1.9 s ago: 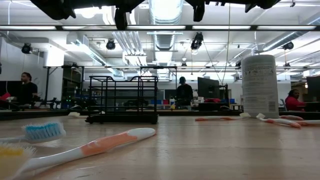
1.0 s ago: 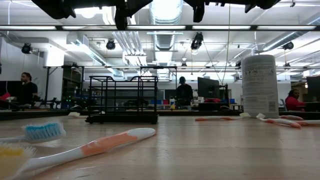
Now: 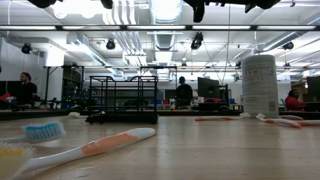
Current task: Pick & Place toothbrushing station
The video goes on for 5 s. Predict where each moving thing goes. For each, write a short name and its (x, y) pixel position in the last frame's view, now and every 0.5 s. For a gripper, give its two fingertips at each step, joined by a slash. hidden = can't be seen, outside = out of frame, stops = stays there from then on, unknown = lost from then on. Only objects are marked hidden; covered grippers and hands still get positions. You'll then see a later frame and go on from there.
small blue mouthwash bottle: hidden (156, 0) (157, 0) (157, 0) (153, 4) (147, 22) (140, 40) (138, 54) (139, 63) (138, 66) (138, 68)
robot's right gripper: outside outside outside outside outside (155, 12)/(155, 17) (143, 27)/(144, 31) (142, 37)/(144, 41) (143, 48)/(145, 51) (143, 50)/(145, 54) (144, 53)/(146, 57)

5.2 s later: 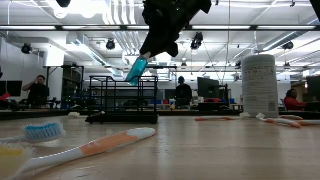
small blue mouthwash bottle: (138, 69) (129, 66) (123, 67) (118, 66) (122, 51) (131, 66) (130, 61) (123, 30) (120, 16) stops
robot's left gripper: outside outside outside outside outside outside outside (100, 22)/(101, 8) (108, 33)/(108, 20) (114, 34)/(114, 20) (113, 28)/(113, 23)
robot's right gripper: (142, 53)/(144, 57) (138, 51)/(140, 55) (129, 52)/(131, 55) (126, 51)/(128, 54) (131, 37)/(133, 41) (138, 50)/(140, 53) (138, 50)/(139, 53) (133, 14)/(134, 20) (130, 0)/(130, 6) stops

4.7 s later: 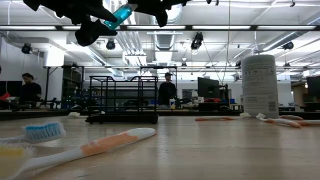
small blue mouthwash bottle: (121, 16) (121, 15) (121, 15) (123, 13) (122, 9) (113, 3) (113, 2) (114, 1) (116, 0) stops
robot's left gripper: (114, 32)/(114, 21) (113, 28)/(113, 22) (114, 28)/(114, 22) (115, 26)/(115, 20) (120, 22)/(120, 17) (111, 16)/(110, 9) (114, 14)/(113, 8) (117, 14)/(116, 8) (119, 13)/(118, 7) stops
robot's right gripper: outside/(130, 5) outside/(130, 5) outside/(130, 7) outside/(131, 9) outside/(130, 3) outside outside outside outside outside outside

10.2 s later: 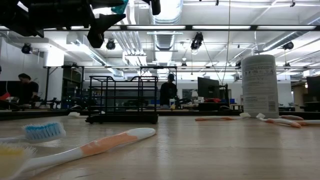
small blue mouthwash bottle: (122, 0) (122, 0) (122, 0) (123, 1) (125, 1) (126, 1) hidden hidden (146, 1) (158, 39) (151, 39)
robot's left gripper: (123, 15)/(122, 3) (124, 21)/(123, 12) (124, 26)/(123, 18) (116, 23)/(115, 15) (103, 20)/(100, 12) (102, 27)/(100, 19) (102, 27)/(100, 19) (102, 29)/(100, 21) (103, 31)/(101, 23) (104, 35)/(102, 27) (105, 38)/(103, 30)
robot's right gripper: outside outside outside outside outside outside outside outside outside (157, 26)/(157, 32) (151, 19)/(152, 25)

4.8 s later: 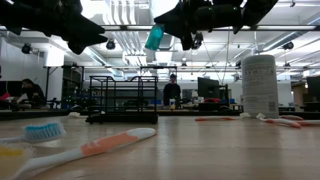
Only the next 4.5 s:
small blue mouthwash bottle: (155, 35) (144, 44) (131, 55) (132, 64) (133, 79) (132, 87) (131, 89) stops
robot's left gripper: (105, 37)/(103, 30) (105, 37)/(103, 29) (104, 35)/(102, 27) (102, 29)/(100, 21) stops
robot's right gripper: (154, 22)/(155, 27) (143, 30)/(144, 35) (131, 40)/(132, 45) (130, 50)/(132, 54) (129, 62)/(130, 65) (128, 71)/(128, 72) (128, 72)/(129, 73) (125, 74)/(126, 76) (128, 77)/(129, 79) (126, 75)/(128, 77)

